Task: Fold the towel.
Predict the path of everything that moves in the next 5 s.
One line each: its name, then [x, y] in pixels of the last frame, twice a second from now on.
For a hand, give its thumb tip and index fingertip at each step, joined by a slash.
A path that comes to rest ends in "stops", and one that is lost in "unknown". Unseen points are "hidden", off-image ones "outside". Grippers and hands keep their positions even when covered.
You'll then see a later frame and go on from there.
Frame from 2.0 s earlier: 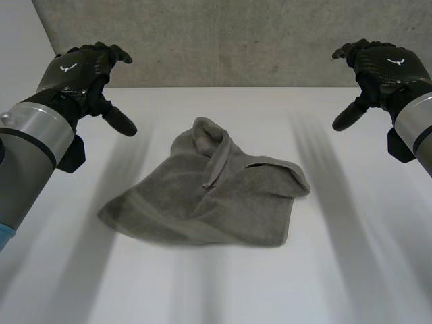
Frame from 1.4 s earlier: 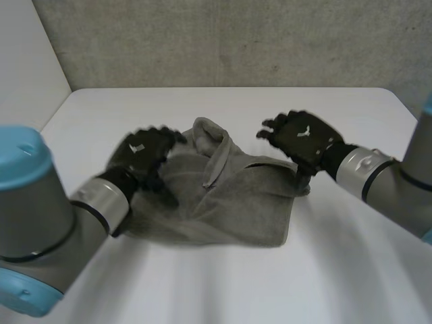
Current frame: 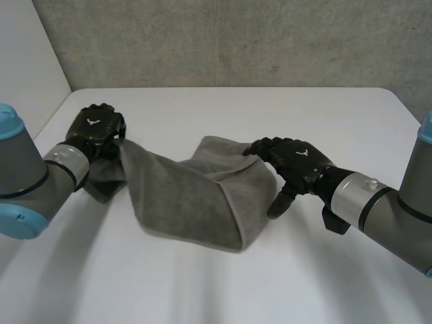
gray towel: [190, 191] [185, 191] [185, 191] [182, 182] [183, 176] [186, 147] [186, 76] [209, 190] [209, 193] [211, 198] [212, 201]
left robot hand: [117, 148]/[122, 138] [115, 165]/[130, 124] [144, 259]/[169, 194] [142, 234]/[158, 194] [143, 208]/[148, 187] [129, 140]/[127, 126] [88, 14]/[90, 3] [146, 215]/[155, 200] [146, 217]/[156, 202] [152, 223]/[161, 209] [157, 227]/[165, 214]
right robot hand: [271, 215]/[244, 153] [279, 215]/[229, 168] [221, 238]/[203, 198] [247, 194]/[233, 168] [261, 181]/[249, 165] [271, 155]/[258, 139] [302, 42]/[288, 17] [292, 211]/[278, 198] [297, 211]/[275, 193] [274, 216]/[259, 204] [263, 219]/[254, 212]

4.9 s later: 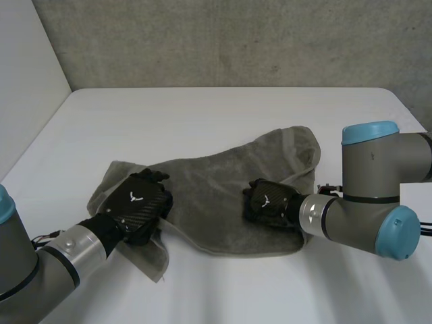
gray towel: [212, 201] [213, 200] [217, 200] [210, 192] [208, 189] [209, 187] [207, 183] [207, 184] [208, 185] [208, 143] [224, 131]
left robot hand: [157, 227]/[165, 214] [155, 227]/[163, 212] [153, 225]/[162, 210] [143, 210]/[150, 196] [134, 213]/[138, 198] [126, 206]/[129, 190] [117, 186]/[122, 172] [120, 187]/[126, 173] [121, 193]/[126, 179] [117, 103]/[121, 89] [111, 132]/[119, 118]
right robot hand: [255, 220]/[247, 213] [293, 216]/[284, 207] [328, 212]/[316, 199] [331, 188]/[321, 177] [334, 176]/[326, 166] [335, 173]/[328, 163] [332, 176]/[324, 165] [328, 182]/[320, 172] [328, 184]/[321, 174] [327, 99]/[319, 86] [336, 130]/[327, 117]

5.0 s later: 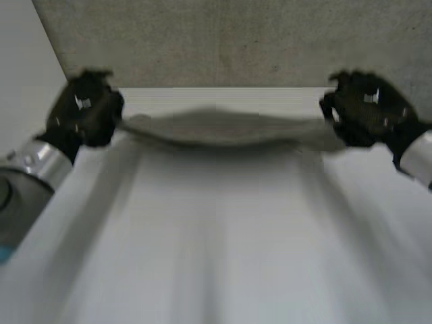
gray towel: [224, 131] [220, 170] [227, 175] [233, 178] [230, 141] [221, 148] [219, 183] [223, 198] [229, 197] [234, 196] [234, 196]
left robot hand: [111, 132]/[119, 118] [120, 186]/[127, 174] [128, 204]/[132, 190] [144, 213]/[149, 197] [105, 136]/[111, 120] [76, 121]/[83, 106] [92, 157]/[99, 143] [109, 169]/[119, 150] [115, 170]/[134, 134] [115, 178]/[141, 127] [105, 215]/[126, 158]
right robot hand: [336, 130]/[327, 117] [336, 184]/[326, 174] [361, 175]/[354, 165] [378, 166]/[372, 157] [403, 114]/[398, 100] [402, 110]/[396, 95] [376, 149]/[370, 134] [361, 167]/[354, 144] [366, 164]/[353, 124] [368, 177]/[347, 121] [365, 248]/[335, 200]

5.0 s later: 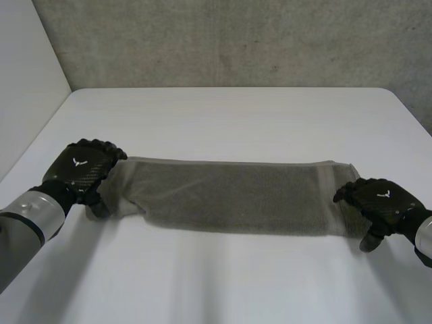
gray towel: [234, 196] [235, 195] [304, 202] [260, 200] [242, 205] [242, 205] [242, 205] [243, 205] [245, 206] stops
left robot hand: [105, 215]/[126, 158] [109, 221]/[129, 163] [109, 222]/[128, 163] [109, 222]/[128, 163] [136, 190]/[158, 129] [191, 240]/[219, 187] [194, 254]/[221, 199] [190, 251]/[215, 194] [181, 237]/[203, 178] [172, 223]/[192, 162] [170, 218]/[187, 155]
right robot hand: [365, 248]/[335, 200] [368, 221]/[358, 209] outside [207, 173]/[195, 159] [259, 211]/[219, 155] [328, 248]/[308, 215] [327, 234]/[316, 220] [316, 220]/[308, 213] [299, 205]/[290, 197] [282, 191]/[272, 182] [291, 197]/[281, 187]

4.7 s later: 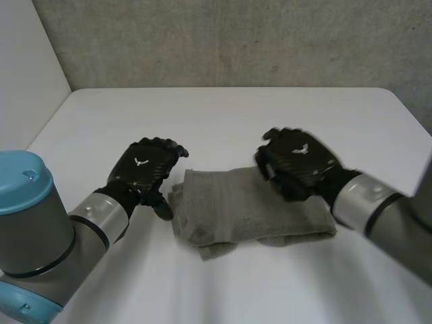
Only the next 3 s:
gray towel: [248, 206] [247, 206] [246, 205] [235, 208] [226, 211] [222, 213] [218, 216]
left robot hand: [169, 217]/[187, 155] [170, 218]/[188, 156] [172, 219]/[188, 156] [165, 205]/[179, 141] [164, 203]/[176, 139] [175, 218]/[184, 156] [185, 233]/[192, 173]
right robot hand: [275, 185]/[265, 176] [301, 206]/[292, 194] [327, 226]/[320, 213] [283, 194]/[274, 179] [255, 183]/[242, 161] [251, 206]/[231, 170] [247, 228]/[220, 178]

